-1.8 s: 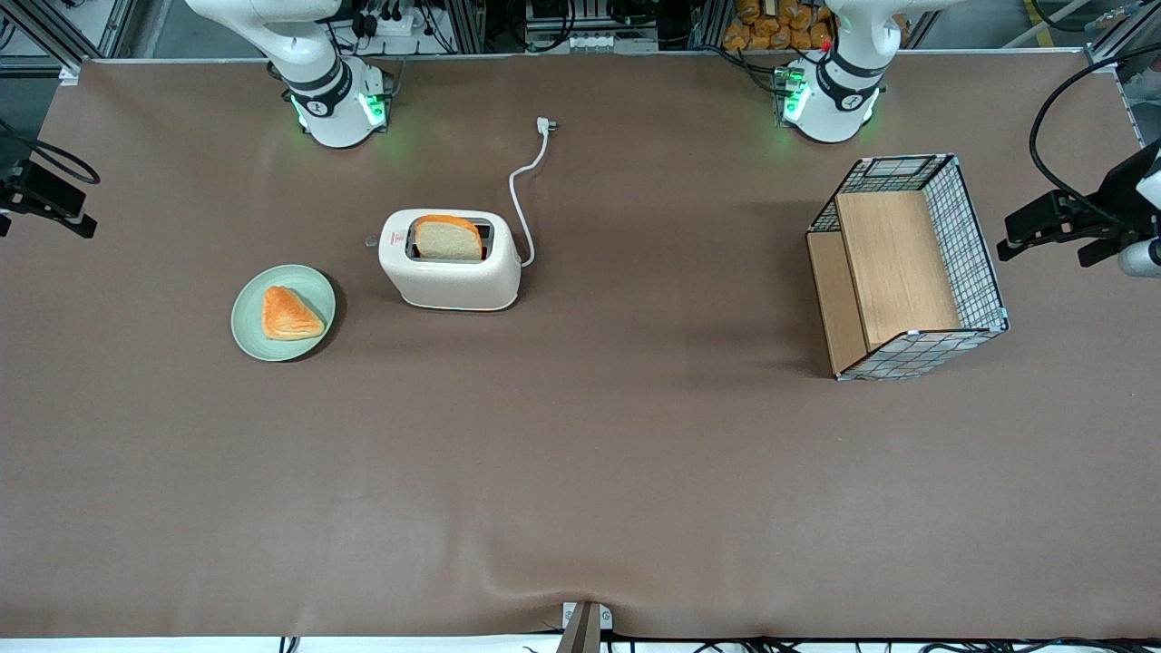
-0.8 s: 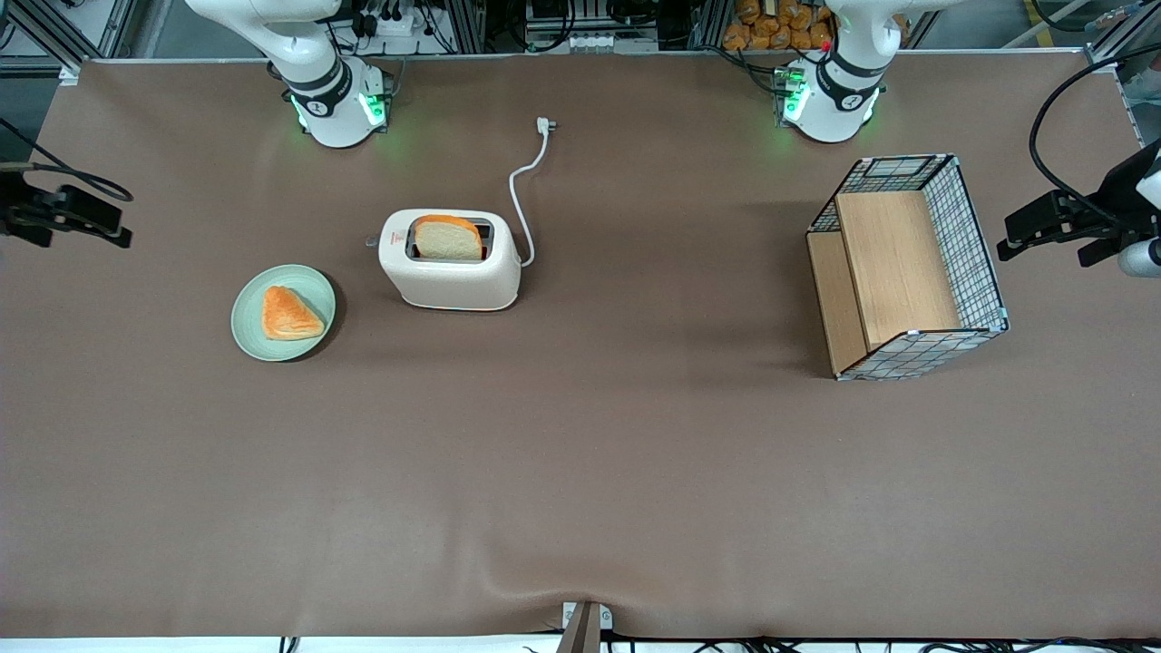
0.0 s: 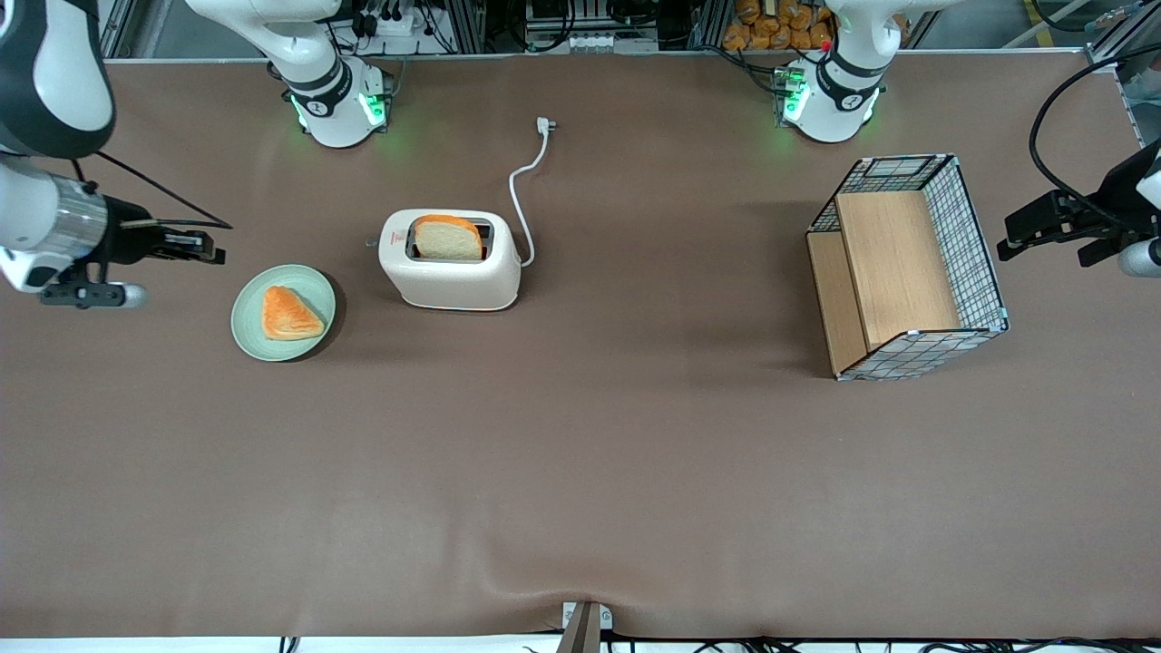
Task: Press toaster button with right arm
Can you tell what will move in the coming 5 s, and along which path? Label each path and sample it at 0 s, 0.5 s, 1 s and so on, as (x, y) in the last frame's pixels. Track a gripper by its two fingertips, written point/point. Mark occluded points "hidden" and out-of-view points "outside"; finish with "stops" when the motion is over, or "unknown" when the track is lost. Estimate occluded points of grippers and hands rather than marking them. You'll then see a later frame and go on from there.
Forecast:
gripper: (215, 258)/(223, 257) (267, 254)/(267, 254) (307, 244)/(307, 244) (338, 240)/(339, 240) (365, 238)/(366, 238) (367, 239)/(368, 239) (370, 241)/(370, 241) (374, 247)/(375, 247) (377, 251)/(378, 251) (384, 254)/(384, 254) (385, 256)/(385, 256)

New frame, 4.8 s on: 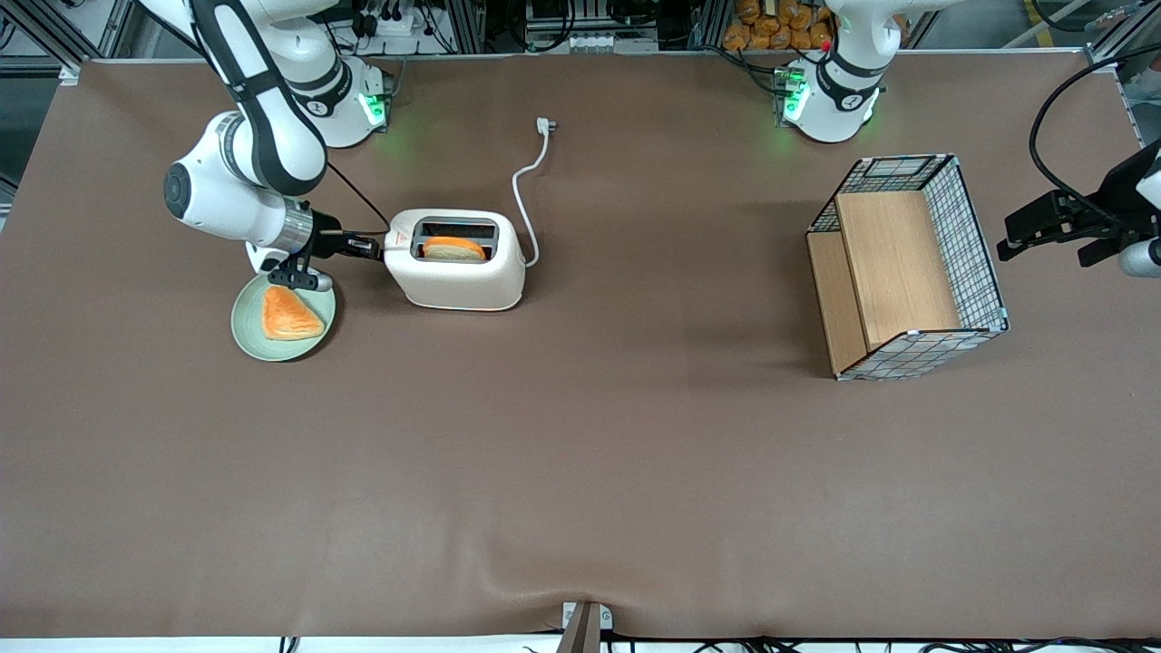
gripper: (385, 256)/(385, 256) (385, 256)/(385, 256) (385, 256)/(385, 256) (383, 258)/(383, 258) (348, 271)/(352, 271) (236, 281)/(270, 277) (126, 289)/(181, 281) (63, 255)/(128, 253) (4, 189)/(80, 193) stops

